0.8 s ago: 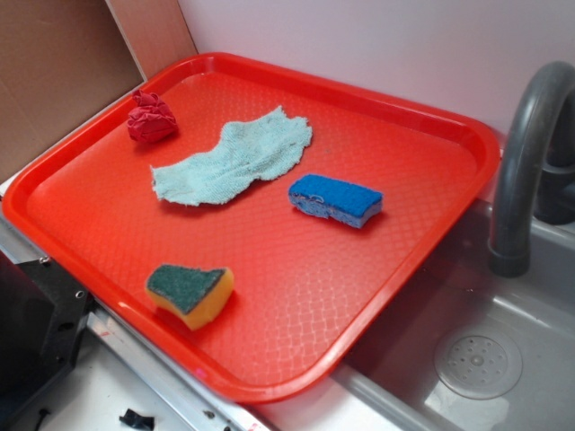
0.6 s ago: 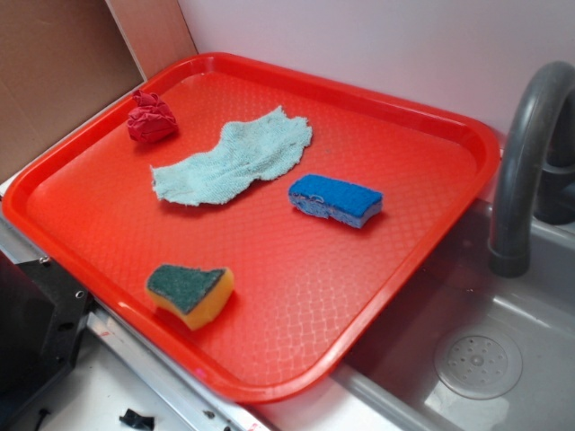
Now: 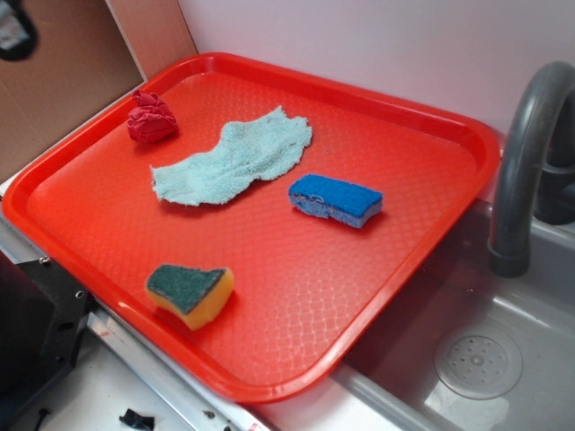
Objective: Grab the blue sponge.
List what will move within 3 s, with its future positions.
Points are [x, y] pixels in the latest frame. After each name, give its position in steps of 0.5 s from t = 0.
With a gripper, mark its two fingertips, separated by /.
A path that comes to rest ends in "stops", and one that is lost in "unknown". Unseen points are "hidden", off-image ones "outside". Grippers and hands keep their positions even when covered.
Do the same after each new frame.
blue sponge: [335, 200] [335, 200] [335, 200] [335, 200] [335, 200] [334, 204] [308, 166]
robot's right gripper: [19, 4]/[38, 35] [186, 29]/[175, 78] [271, 73]/[246, 124] [320, 137]/[294, 185] [345, 170]/[318, 217] [351, 184]/[330, 225] [332, 172]/[321, 204]

